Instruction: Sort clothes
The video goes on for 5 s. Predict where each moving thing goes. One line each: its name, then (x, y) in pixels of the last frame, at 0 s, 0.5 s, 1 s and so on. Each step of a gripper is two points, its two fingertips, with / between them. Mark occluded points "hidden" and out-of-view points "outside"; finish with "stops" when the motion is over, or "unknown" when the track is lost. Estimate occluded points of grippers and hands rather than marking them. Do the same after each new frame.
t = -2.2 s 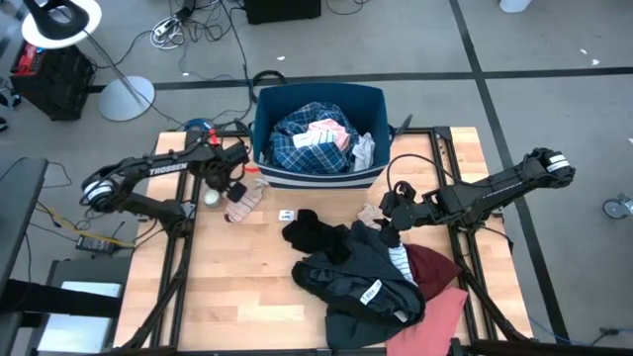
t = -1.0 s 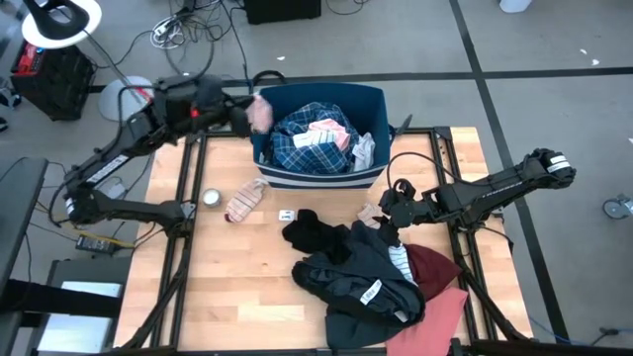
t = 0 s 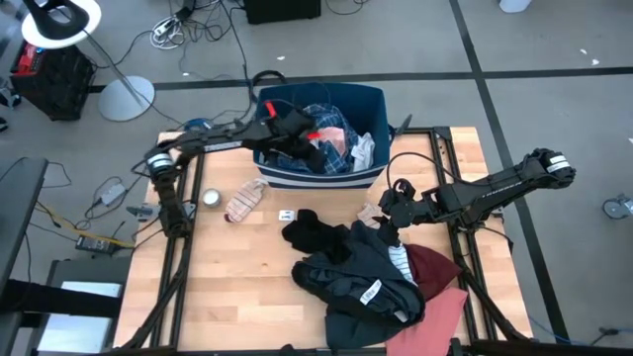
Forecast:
pink striped sock: (245, 201) (245, 201) (245, 201) (245, 201) (245, 201) (245, 201) (244, 192) (263, 147) hidden hidden hidden
robot's left gripper: (316, 154)/(316, 154) (316, 162)/(320, 165) (307, 143)/(310, 148) (250, 148)/(255, 154) (241, 185)/(246, 190) (241, 208)/(246, 210) (246, 199)/(246, 199) (253, 143)/(253, 143) (305, 134)/(306, 135) (302, 123)/(307, 129) (272, 167)/(274, 175)

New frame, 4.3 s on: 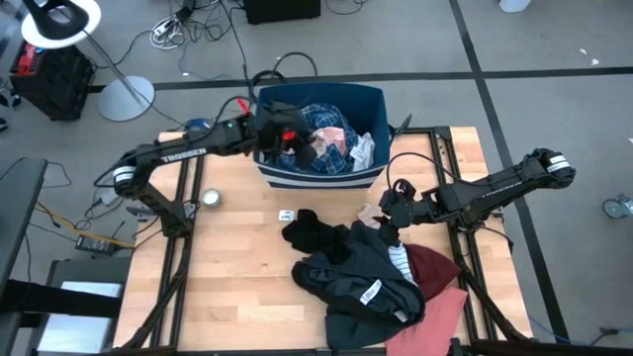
dark gray garment: (359, 285) (359, 285) (359, 285) (359, 285) (359, 286) (358, 283) (354, 272) (336, 208) (337, 162) (343, 124) (348, 103)
black socks: (316, 235) (316, 235) (316, 235) (316, 235) (316, 235) (314, 235) (308, 234) (296, 217) (296, 211) (299, 209) (302, 208)
small white card: (287, 215) (287, 215) (287, 215) (287, 215) (287, 215) (286, 215) (285, 215) (270, 213) (265, 212) stops
robot's left gripper: (311, 133)/(315, 138) (280, 141)/(284, 148) (266, 202)/(268, 210) (272, 215)/(274, 223) (274, 228)/(274, 236) (275, 226)/(275, 234) (275, 225)/(275, 233) stops
robot's right gripper: (374, 218)/(379, 206) (374, 218)/(379, 206) (368, 221)/(373, 209) (349, 238)/(354, 226) (362, 250)/(367, 239) (363, 252)/(363, 251) (351, 216)/(351, 215) (338, 147)/(338, 147) (392, 11)/(392, 11) outside (323, 2)/(323, 2)

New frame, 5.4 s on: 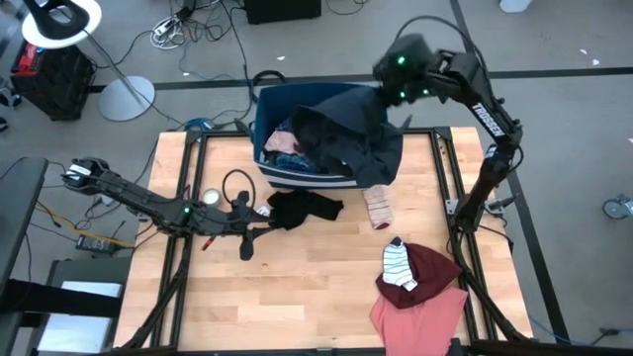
dark gray garment: (349, 138) (348, 144) (345, 142) (343, 140) (342, 139) (342, 139) (342, 139) (342, 139) (342, 138) (339, 137) (336, 138)
robot's right gripper: (367, 98)/(367, 98) (348, 147)/(348, 147) (330, 165)/(333, 161) (336, 142)/(343, 134) (383, 136)/(389, 126) (394, 166)/(400, 158) (384, 172)/(390, 165) (381, 165)/(387, 158) (384, 150)/(384, 150) (361, 134)/(361, 134) (315, 117)/(315, 116)

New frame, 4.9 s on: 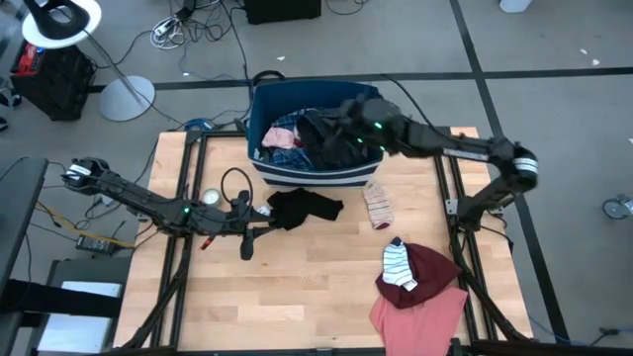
pink striped sock: (378, 206) (378, 206) (378, 206) (378, 206) (378, 206) (378, 206) (383, 201) (390, 181) (369, 148) (335, 136) hidden
robot's right gripper: (320, 118)/(320, 118) (313, 126)/(318, 120) (358, 131)/(366, 123) (376, 138)/(383, 129) (395, 174)/(403, 167) (382, 211)/(388, 205) (383, 210)/(384, 209) (400, 177)/(400, 177) (371, 143)/(371, 143) (335, 134)/(337, 133) (323, 155)/(330, 148)

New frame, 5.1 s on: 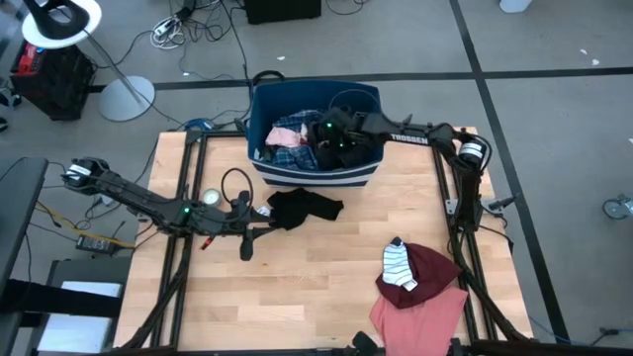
white striped sock: (398, 264) (398, 264) (398, 264) (398, 264) (398, 264) (385, 277) (347, 238) (334, 220) (328, 207) (324, 219) (321, 224)
maroon beanie: (418, 275) (418, 275) (418, 275) (418, 275) (418, 275) (405, 288) (370, 248) (357, 228) (348, 210) (339, 221) (338, 222)
robot's right gripper: (322, 157)/(329, 150) (332, 135)/(339, 128) (370, 157)/(376, 147) (395, 217)/(402, 210) (403, 248)/(412, 243) (388, 275)/(395, 269) (350, 237)/(351, 237) (337, 216)/(338, 214) (334, 202)/(334, 202) (333, 205)/(334, 202) (377, 223)/(377, 223)

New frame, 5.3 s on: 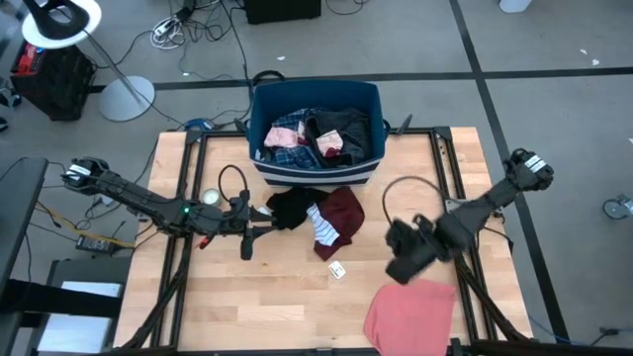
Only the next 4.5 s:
coral pink beanie: (410, 318) (410, 318) (407, 314) (385, 284) (350, 219) (316, 153) (310, 143) (312, 148) (316, 146) (316, 152)
robot's right gripper: (393, 250)/(394, 249) (412, 291)/(416, 280) (399, 303)/(400, 293) (388, 244)/(388, 244) (358, 173)/(358, 173) (318, 77)/(318, 77) (314, 117)/(314, 117) (320, 153)/(320, 153) (320, 148)/(324, 145) (343, 117)/(349, 111)

